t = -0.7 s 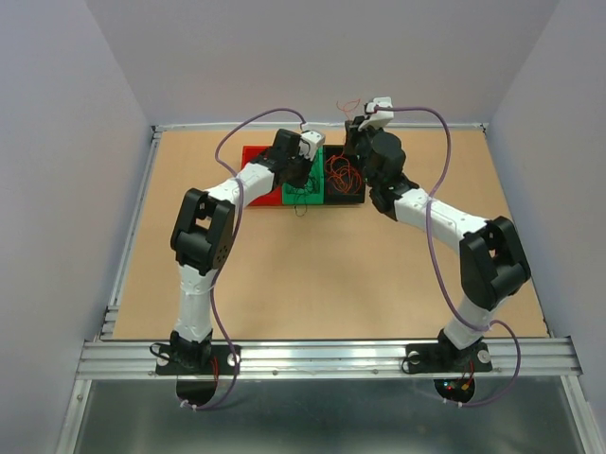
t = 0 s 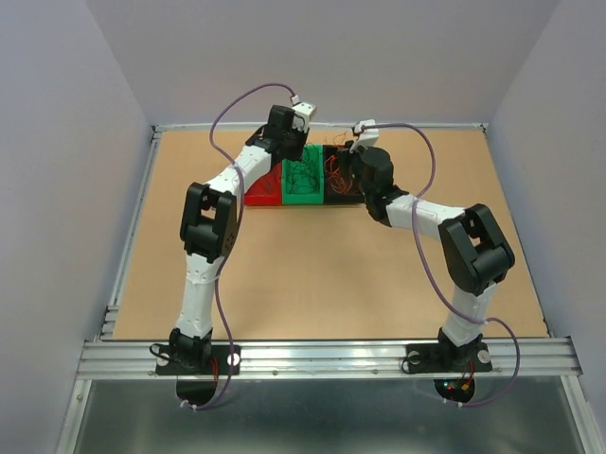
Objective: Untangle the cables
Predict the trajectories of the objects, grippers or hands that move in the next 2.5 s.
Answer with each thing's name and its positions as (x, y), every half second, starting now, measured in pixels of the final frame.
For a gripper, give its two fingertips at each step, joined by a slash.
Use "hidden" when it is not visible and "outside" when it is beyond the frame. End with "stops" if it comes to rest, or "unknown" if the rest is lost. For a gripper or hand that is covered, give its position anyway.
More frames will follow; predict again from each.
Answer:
thin orange cable: (339, 160) (341, 171) stops
robot's left gripper: (302, 153)/(302, 153) (292, 163)/(306, 169) (286, 156)/(307, 166) (275, 147)/(299, 158) (244, 158)/(273, 170) (197, 189)/(232, 198)
robot's right gripper: (339, 150)/(339, 150) (337, 179)/(337, 179) (335, 177)/(335, 177) (337, 170)/(342, 170) (337, 165)/(365, 164) (376, 203)/(407, 199)

